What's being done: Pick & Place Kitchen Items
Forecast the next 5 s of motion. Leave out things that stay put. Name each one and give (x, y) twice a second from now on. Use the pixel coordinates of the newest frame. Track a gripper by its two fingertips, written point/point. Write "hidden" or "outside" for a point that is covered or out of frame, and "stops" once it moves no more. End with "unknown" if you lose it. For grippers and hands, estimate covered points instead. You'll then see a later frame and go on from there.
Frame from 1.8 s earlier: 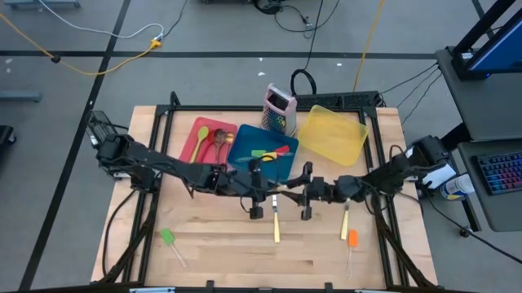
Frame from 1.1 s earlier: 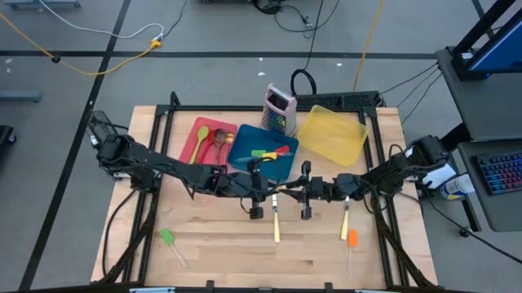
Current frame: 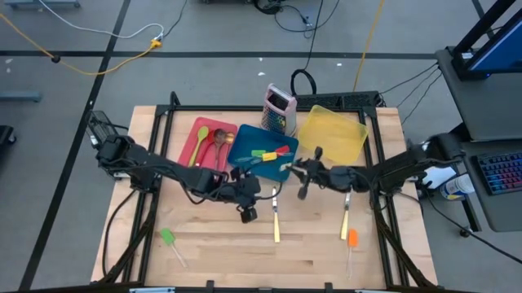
cream-handled knife: (287, 166) (315, 142) (331, 132) (339, 134) (338, 139) (335, 143) stops
robot's left gripper: (260, 191)/(261, 196) (260, 191)/(261, 196) (260, 191)/(261, 196) (260, 188)/(261, 193) (260, 188)/(261, 193) (260, 186)/(262, 191) (260, 186)/(262, 191) (260, 186)/(262, 191) (260, 185)/(262, 190) (261, 181)/(262, 186) (261, 179)/(262, 184)
robot's right gripper: (286, 166)/(287, 164) (308, 139)/(310, 138) (328, 128)/(330, 126) (337, 137)/(338, 136) (336, 142)/(337, 141) (336, 146)/(337, 145) (334, 146)/(338, 143) (327, 137)/(332, 133) (314, 153)/(317, 149) (309, 167)/(312, 161) (299, 197)/(302, 190)

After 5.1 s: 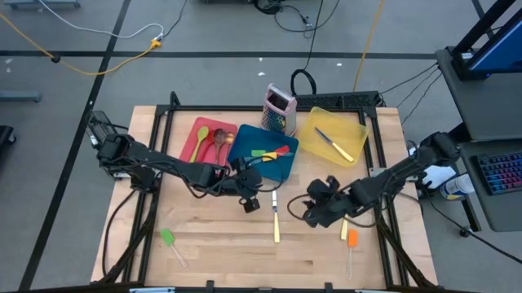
cream-handled knife: (346, 212) (346, 212) (346, 212) (345, 213) (341, 214) (332, 200) (326, 178) (322, 158) (332, 133) (334, 138) (333, 142)
robot's left gripper: (261, 179)/(262, 184) (261, 179)/(262, 184) (257, 182)/(258, 187) (248, 186)/(249, 191) (248, 190)/(249, 195) (248, 190)/(249, 194) (248, 190)/(250, 195) (246, 198)/(249, 202) (243, 208)/(246, 212) stops
robot's right gripper: (303, 202)/(307, 196) (337, 220)/(344, 218) (344, 224)/(351, 224) (342, 225)/(348, 225) (346, 225)/(349, 224) (336, 210)/(339, 209) (327, 195)/(329, 193) (325, 166)/(327, 163) (336, 139)/(339, 136) (338, 143)/(340, 141) (336, 151)/(339, 148)

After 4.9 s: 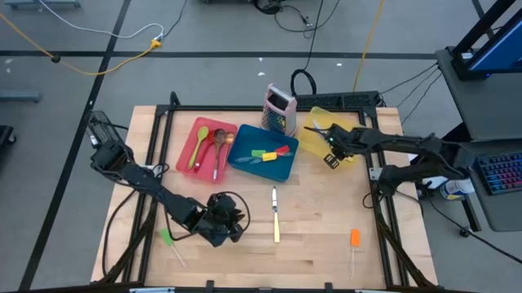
cream-handled knife: (334, 141) (329, 146) (328, 148) stops
robot's left gripper: (242, 212)/(245, 216) (242, 212)/(245, 216) (243, 209)/(246, 213) (243, 209)/(246, 213) (243, 212)/(246, 215) (239, 224)/(242, 226) (219, 224)/(223, 225) (183, 234)/(188, 234) (178, 239)/(184, 239) (175, 236)/(180, 236) (165, 239)/(171, 240)
robot's right gripper: (336, 150)/(339, 148) (337, 156)/(339, 154) (336, 157)/(340, 153) (333, 150)/(336, 147) (306, 141)/(309, 137) (302, 160)/(304, 156) (309, 158)/(311, 153) stops

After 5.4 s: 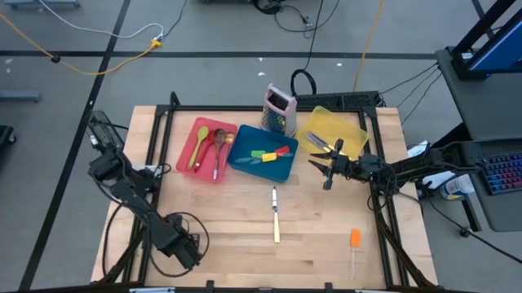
robot's left gripper: (165, 244)/(170, 244) (166, 252)/(171, 253) (176, 246)/(181, 248) (196, 234)/(200, 236) (210, 230)/(214, 233) (199, 225)/(204, 228) (195, 213)/(208, 218) (197, 213)/(212, 217) (195, 216)/(208, 218) (202, 215)/(207, 216) (208, 213)/(209, 213)

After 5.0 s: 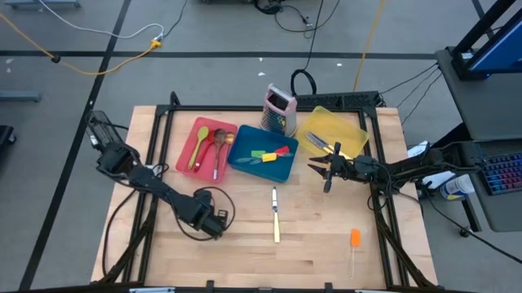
robot's left gripper: (208, 213)/(209, 213) (240, 185)/(241, 185) (275, 153)/(275, 154) (272, 141)/(272, 142) (267, 146)/(268, 149) (269, 145)/(270, 150) (277, 150)/(279, 155) (281, 180)/(284, 185) (276, 208)/(280, 211) (274, 217)/(278, 220) (270, 212)/(274, 215)

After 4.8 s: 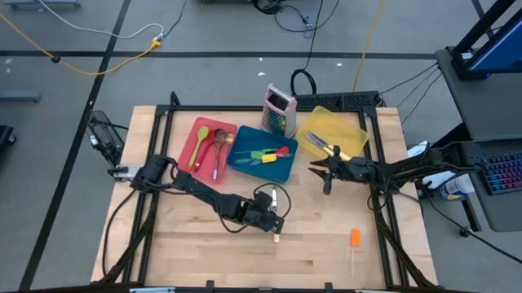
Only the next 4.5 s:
cream-handled knife: (276, 215) (271, 209) (266, 213) (262, 220) (263, 220) (264, 219) (266, 215) (281, 197) (310, 180) (314, 182)
robot's left gripper: (273, 214)/(277, 217) (263, 208)/(267, 212) (256, 215)/(259, 220) (251, 224)/(252, 227) (254, 221)/(256, 225) (252, 218)/(255, 224) (260, 217)/(260, 218) (276, 202)/(276, 203) (302, 186)/(302, 187) (307, 187)/(308, 190)
robot's right gripper: (308, 168)/(309, 163) (308, 175)/(309, 171) (311, 186)/(311, 182) (313, 198)/(313, 193) (314, 199)/(313, 195) (314, 199)/(313, 195) (313, 199)/(313, 194) (312, 198)/(312, 193) (312, 196)/(311, 191) (307, 195)/(307, 191)

